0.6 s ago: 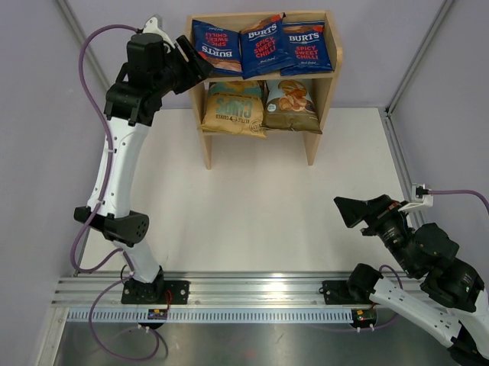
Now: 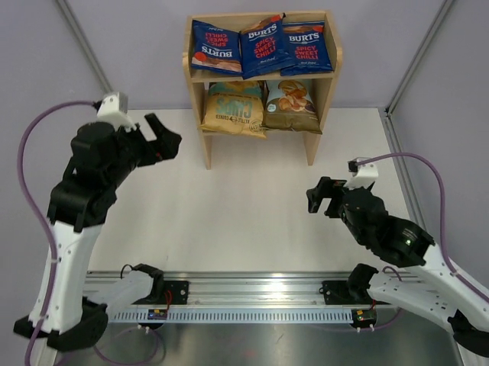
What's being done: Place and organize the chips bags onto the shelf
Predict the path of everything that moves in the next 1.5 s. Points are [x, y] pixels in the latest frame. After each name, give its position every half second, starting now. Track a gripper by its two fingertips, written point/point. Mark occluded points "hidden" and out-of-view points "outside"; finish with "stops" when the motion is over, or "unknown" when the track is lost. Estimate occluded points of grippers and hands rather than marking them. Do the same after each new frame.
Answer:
robot's left gripper: [150, 142]/[179, 135] [143, 198]/[173, 198] [138, 200]/[167, 199] [137, 199]/[167, 198]
robot's right gripper: [310, 191]/[338, 192] [317, 178]/[346, 181] [328, 187]/[358, 190] [332, 190]/[362, 192]

